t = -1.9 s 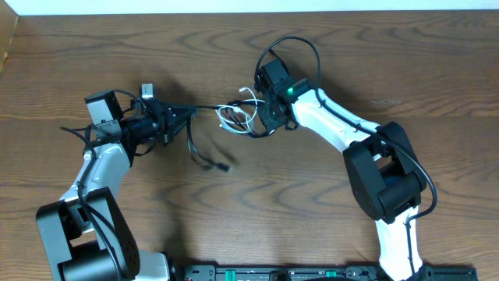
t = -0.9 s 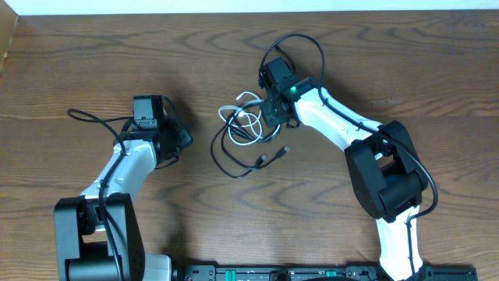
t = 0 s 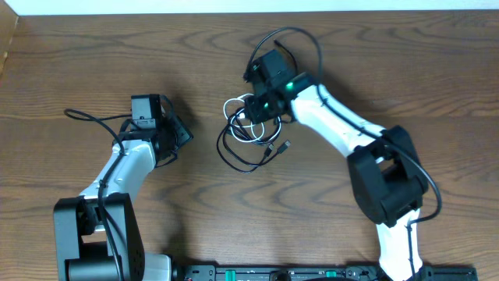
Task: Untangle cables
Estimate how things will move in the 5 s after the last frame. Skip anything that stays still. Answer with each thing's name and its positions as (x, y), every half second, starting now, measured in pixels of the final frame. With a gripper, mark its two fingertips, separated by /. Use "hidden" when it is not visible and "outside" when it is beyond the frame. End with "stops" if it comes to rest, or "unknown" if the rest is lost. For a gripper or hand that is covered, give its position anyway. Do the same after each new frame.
white cable: (249, 121) (248, 121) (246, 120) (245, 118) (242, 113) (242, 112) (242, 112) (242, 112) (241, 113) (237, 114) (239, 109)
black USB cable: (247, 144) (247, 144) (247, 144) (246, 143) (242, 138) (242, 137) (242, 137) (242, 137) (242, 137) (242, 137) (245, 134)
black cable with slim plug: (267, 112) (267, 112) (267, 111) (266, 109) (263, 106) (263, 105) stops
robot's left gripper: (173, 140)/(188, 130) (178, 123)/(180, 122) stops
robot's right gripper: (245, 116)/(256, 113) (246, 128)/(246, 128) (243, 115)/(257, 111) (247, 106)/(247, 106) (240, 94)/(240, 94) (235, 48)/(240, 46) (237, 82)/(255, 73) (252, 112)/(262, 110) (255, 115)/(266, 116) (235, 129)/(236, 130) (245, 115)/(245, 115)

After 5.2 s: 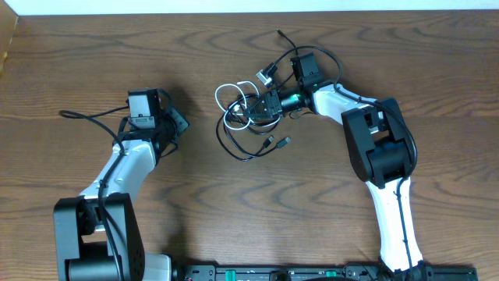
white cable: (240, 106) (242, 110) (240, 111) (235, 108) (233, 101) (238, 107) (237, 108) (239, 112) (240, 116) (237, 121) (236, 124)
black cable with slim plug: (264, 101) (264, 103) (262, 103) (257, 102) (258, 96) (259, 106) stops
robot's right gripper: (245, 114)/(245, 114) (246, 113)/(246, 113) (237, 119)/(238, 119) (236, 112)/(236, 112) (222, 77)/(222, 77) (216, 74)/(216, 74) (231, 81)/(231, 81) (230, 83)/(230, 83) (231, 92)/(231, 92) (213, 110)/(213, 110) (219, 134)/(219, 134)

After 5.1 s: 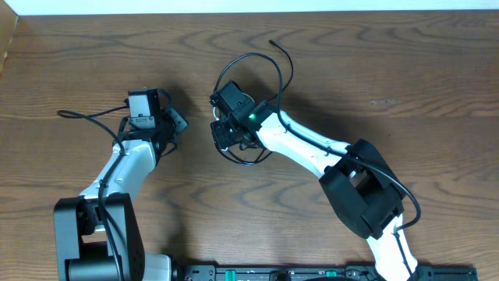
white cable: (236, 125) (236, 125) (237, 123) (238, 122) (238, 121) (238, 121) (237, 121) (236, 122) (236, 119) (233, 109) (231, 98)
black USB cable: (244, 141) (244, 141) (244, 141) (244, 141) (244, 141) (244, 141) (244, 141) (244, 141) (243, 140) (239, 134) (234, 127)
black cable with slim plug: (259, 109) (259, 109) (259, 109) (259, 109) (259, 109) (259, 109) (259, 109) (259, 109) (258, 109) (256, 104) (253, 99)
robot's left gripper: (173, 121)/(178, 116) (173, 121)/(178, 116) (173, 121)/(178, 116) (173, 121)/(178, 116) (173, 121)/(178, 116) (173, 121)/(178, 116) (173, 121)/(178, 116) (173, 121)/(178, 116) (174, 120)/(181, 115) (175, 120)/(182, 114) (186, 112)/(197, 106)
robot's right gripper: (220, 135)/(220, 135) (223, 126)/(223, 126) (222, 108)/(228, 108) (218, 105)/(235, 103) (221, 103)/(243, 98) (229, 93)/(244, 90) (227, 102)/(232, 100) (224, 111)/(224, 111) (225, 104)/(225, 104) (223, 93)/(223, 93) (227, 66)/(227, 66)

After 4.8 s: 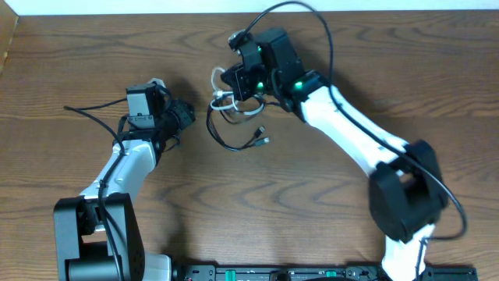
white cable: (229, 97) (235, 101) (240, 105) (243, 107) (243, 107) (239, 110) (234, 107) (229, 100) (224, 92) (225, 88) (239, 94)
black USB cable: (233, 126) (235, 129) (237, 132) (238, 134) (238, 134) (238, 134) (238, 137) (240, 143) (241, 148) (243, 146) (247, 144)
black cable with slim plug: (253, 98) (254, 101) (255, 104) (256, 106) (256, 106) (256, 106) (256, 105) (256, 104) (256, 103) (259, 100) (263, 104)
robot's left gripper: (183, 112)/(193, 105) (187, 112)/(198, 106) (187, 113)/(201, 105) (187, 113)/(201, 105) (187, 113)/(201, 105) (187, 113)/(201, 105) (187, 113)/(201, 105) (188, 111)/(205, 102) (211, 103)/(226, 103) (194, 111)/(211, 105) (187, 114)/(204, 106)
robot's right gripper: (222, 76)/(222, 76) (238, 51)/(238, 51) (245, 61)/(256, 55) (262, 69)/(285, 63) (251, 83)/(266, 78) (224, 97)/(226, 95) (216, 81)/(216, 81) (211, 73)/(211, 73) (213, 71)/(213, 71) (225, 60)/(225, 60) (247, 57)/(247, 57)

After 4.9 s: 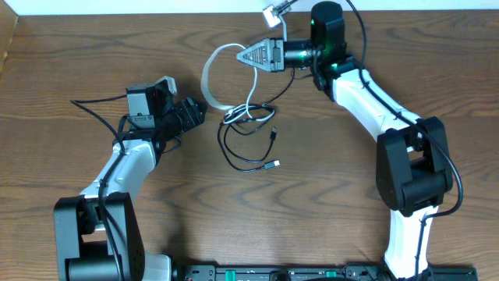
white cable: (235, 91) (257, 103) (261, 111) (270, 116) (279, 118) (278, 119) (281, 121) (284, 122) (286, 128) (285, 133) (291, 135)
black USB cable: (247, 144) (247, 143) (247, 143) (250, 144) (257, 147) (257, 147) (257, 147) (249, 145) (229, 142) (218, 144) (211, 146)
black cable with slim plug: (263, 102) (264, 108) (264, 110) (266, 111) (271, 112) (271, 112) (276, 114) (271, 115) (250, 116) (241, 117) (236, 120)
robot's left gripper: (189, 113)/(206, 105) (186, 115)/(202, 105) (207, 128)/(224, 120) (220, 139)/(239, 133) (238, 148)/(253, 143) (251, 143)/(263, 138) (254, 142)/(258, 139) (236, 138)/(237, 137) (210, 133)/(211, 133) (205, 136)/(207, 135) (195, 133)/(196, 133)
robot's right gripper: (241, 56)/(241, 56) (261, 68)/(261, 68) (273, 87)/(273, 87) (307, 112)/(307, 112) (322, 127)/(322, 127) (316, 129)/(316, 129) (310, 130)/(310, 130) (347, 127)/(347, 127) (391, 130)/(391, 130) (380, 126)/(380, 126) (407, 123)/(407, 123)

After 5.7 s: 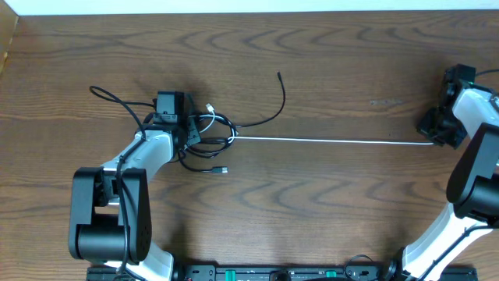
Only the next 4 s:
white cable: (300, 138) (290, 142) (288, 143) (289, 139) (286, 133) (279, 141) stops
black USB cable: (201, 148) (174, 157) (161, 159) (168, 155) (195, 146) (212, 143) stops
black cable with slim plug: (230, 123) (208, 133) (196, 135) (204, 130) (231, 122) (250, 124) stops
robot's left gripper: (181, 136)/(182, 136) (156, 143)/(157, 142) (141, 149)/(142, 147) (146, 141)/(148, 140) (194, 128)/(196, 128) (209, 129)/(215, 129) (201, 123)/(220, 125) (194, 117)/(209, 116) (197, 111)/(210, 109)
robot's right gripper: (438, 142)/(438, 142) (438, 142)/(438, 142) (444, 145)/(444, 145) (443, 142)/(443, 142) (396, 128)/(396, 128) (349, 122)/(349, 122) (355, 124)/(355, 124) (351, 124)/(355, 125) (341, 100)/(364, 101)

